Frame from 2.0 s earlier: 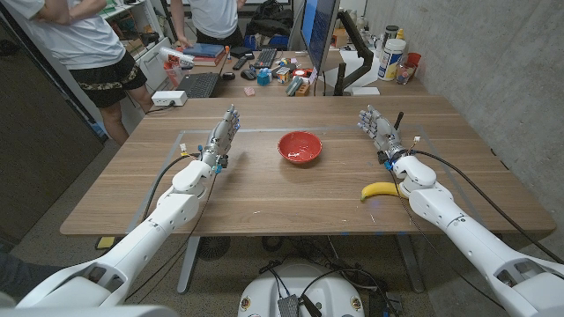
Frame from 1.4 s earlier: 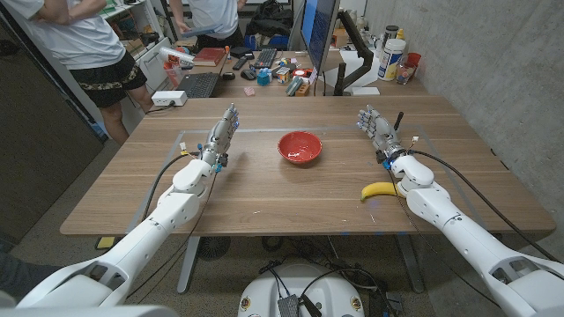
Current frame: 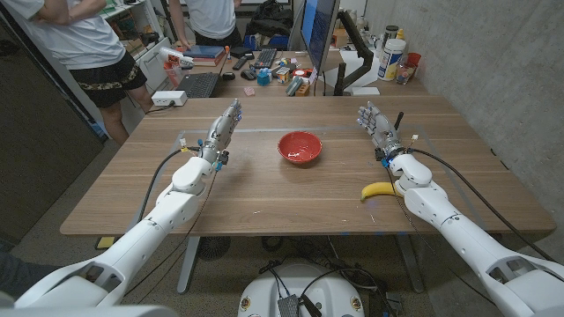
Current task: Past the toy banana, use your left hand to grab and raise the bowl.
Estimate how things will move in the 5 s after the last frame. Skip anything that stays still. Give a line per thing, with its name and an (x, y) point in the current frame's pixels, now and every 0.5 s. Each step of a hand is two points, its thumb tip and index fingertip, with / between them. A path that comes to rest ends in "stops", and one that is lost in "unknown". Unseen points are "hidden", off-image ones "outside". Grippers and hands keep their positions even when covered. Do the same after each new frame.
left robot hand: (241, 108)/(236, 100) (241, 106)/(238, 97) (242, 104)/(240, 95) (244, 102)/(243, 93) (249, 100)/(248, 92) (254, 99)/(252, 91) (260, 98)/(256, 91) (265, 98)/(259, 91) (269, 100)/(263, 91) (275, 101)/(267, 92) (281, 104)/(273, 93)
human hand on the left: (190, 45)/(187, 49) (201, 28)/(199, 33) (211, 11)/(212, 17) outside outside outside outside outside outside outside outside

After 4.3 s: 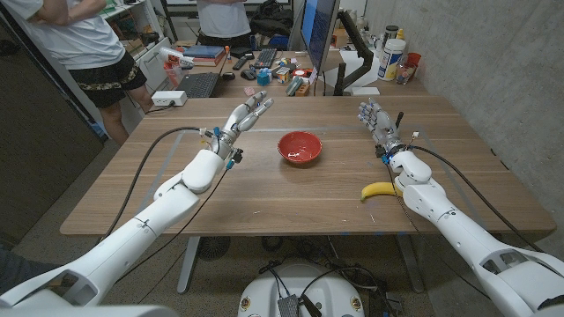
blue book: (204, 52) (204, 52) (204, 51) (204, 44) (205, 30) (203, 31) (200, 42) (198, 50) stops
left robot hand: (272, 100)/(265, 92) (278, 103)/(271, 93) (284, 106)/(276, 94) (289, 109)/(280, 96) (293, 113)/(283, 98) (296, 117)/(286, 101) (299, 122)/(289, 103) (302, 126)/(292, 105) (304, 130)/(294, 106) (306, 133)/(297, 108) (308, 136)/(300, 109)
human hand on the left: outside outside (208, 48)/(204, 55) (206, 34)/(204, 41) (205, 13)/(203, 19) (205, 15)/(201, 21) (205, 31)/(199, 37) (207, 43)/(201, 50) (212, 44)/(205, 50) stops
human hand on the right: outside outside outside outside outside outside outside (222, 36)/(224, 42) (233, 44)/(235, 50) (233, 44)/(235, 50) (253, 41)/(257, 47)

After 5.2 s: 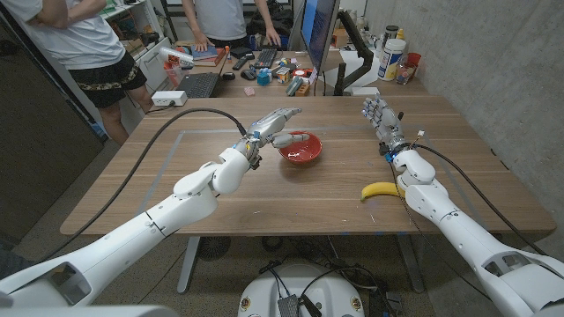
left robot hand: (309, 137)/(301, 110) (310, 140)/(303, 112) (311, 143)/(304, 114) (311, 145)/(305, 116) (311, 148)/(304, 120) (310, 151)/(304, 123) (308, 154)/(304, 126) (308, 158)/(304, 131) (308, 163)/(305, 136) (308, 167)/(306, 141) (309, 169)/(306, 142)
human hand on the left: (211, 44)/(205, 50) (211, 44)/(205, 51) (211, 45)/(205, 51) (211, 45)/(205, 51) (211, 45)/(205, 51) (218, 27)/(217, 32) (219, 28)/(218, 33) (220, 25)/(219, 31) (223, 27)/(221, 33) (225, 29)/(223, 35) outside
human hand on the right: (267, 39)/(271, 45) (271, 46)/(277, 53) (276, 53)/(282, 60) (271, 51)/(276, 57) (261, 41)/(264, 48) (230, 31)/(231, 37) (237, 34)/(239, 41) (240, 33)/(243, 40) (236, 28)/(237, 36) (232, 24)/(232, 32) (230, 25)/(232, 33)

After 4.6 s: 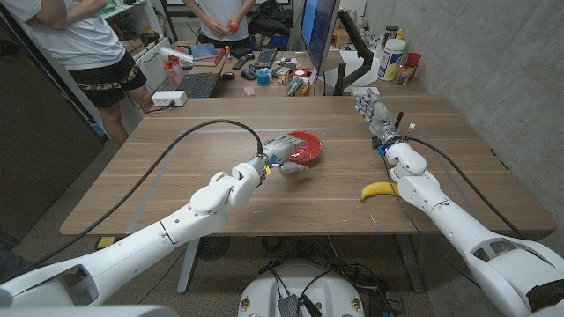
human hand on the left: (226, 29)/(223, 35) outside outside outside outside outside (225, 29)/(223, 35) (218, 26)/(220, 34) (219, 34)/(216, 41) (207, 44)/(203, 50) (207, 44)/(202, 50)
human hand on the right: (231, 23)/(231, 31) (230, 25)/(232, 33) (229, 27)/(233, 35) (229, 27)/(233, 35) (229, 26)/(233, 34) (229, 26)/(231, 34) (228, 25)/(229, 33) (224, 26)/(224, 33) (227, 33)/(228, 40) (249, 42)/(252, 49) (249, 43)/(251, 50)

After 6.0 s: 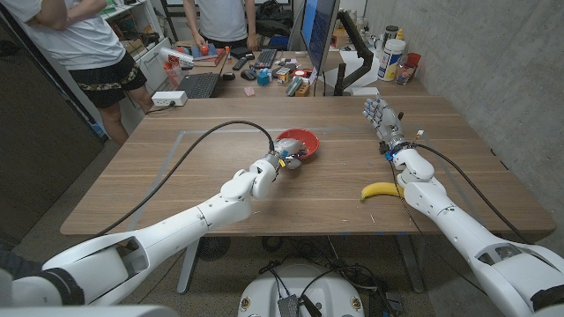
red bowl: (297, 144) (297, 145) (297, 144) (298, 143) (298, 142) (299, 139) (300, 137) (301, 132) (303, 127) (304, 122) (304, 115)
left robot hand: (300, 161)/(305, 153) (300, 162)/(304, 154) (299, 160)/(304, 151) (298, 158)/(303, 147) (298, 156)/(303, 144) (298, 153)/(304, 141) (299, 150)/(305, 138) (300, 145)/(306, 134) (302, 141)/(308, 129) (303, 135)/(308, 123) (303, 130)/(308, 116)

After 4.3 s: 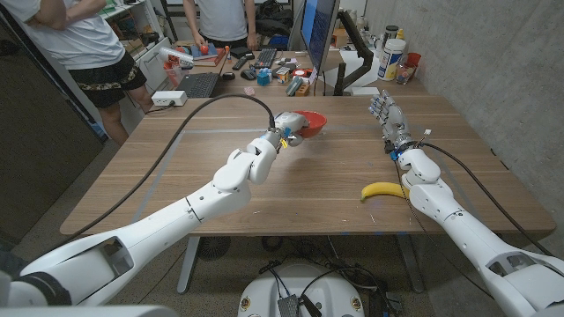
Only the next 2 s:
red bowl: (304, 124) (305, 118) (304, 111) (304, 105) (306, 101)
left robot hand: (302, 137)/(308, 126) (303, 132)/(308, 119) (302, 126)/(308, 112) (303, 121)/(309, 107) (304, 117)/(309, 103)

